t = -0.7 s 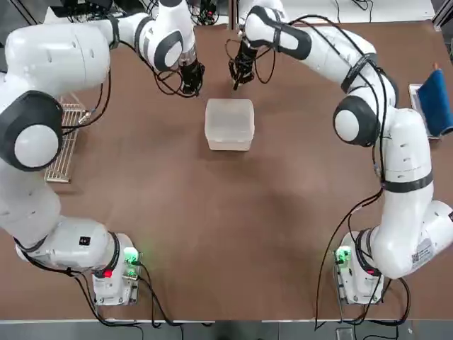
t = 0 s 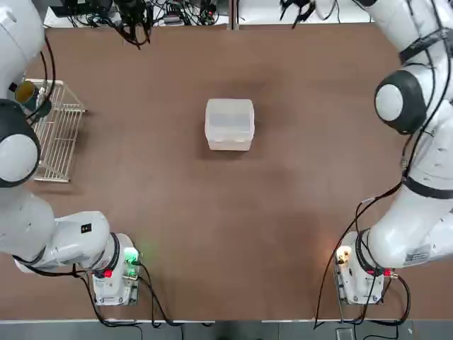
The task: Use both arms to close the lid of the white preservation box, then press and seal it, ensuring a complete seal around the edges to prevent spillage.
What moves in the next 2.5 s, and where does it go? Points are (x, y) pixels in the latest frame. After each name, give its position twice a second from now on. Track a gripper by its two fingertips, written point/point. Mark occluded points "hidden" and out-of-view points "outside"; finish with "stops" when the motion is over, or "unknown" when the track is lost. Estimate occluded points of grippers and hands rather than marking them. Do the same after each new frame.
left gripper: (149, 43)/(136, 40) (106, 17)/(91, 16) outside outside outside outside
right gripper: (292, 29)/(280, 21) outside outside (408, 7)/(381, 2) stops

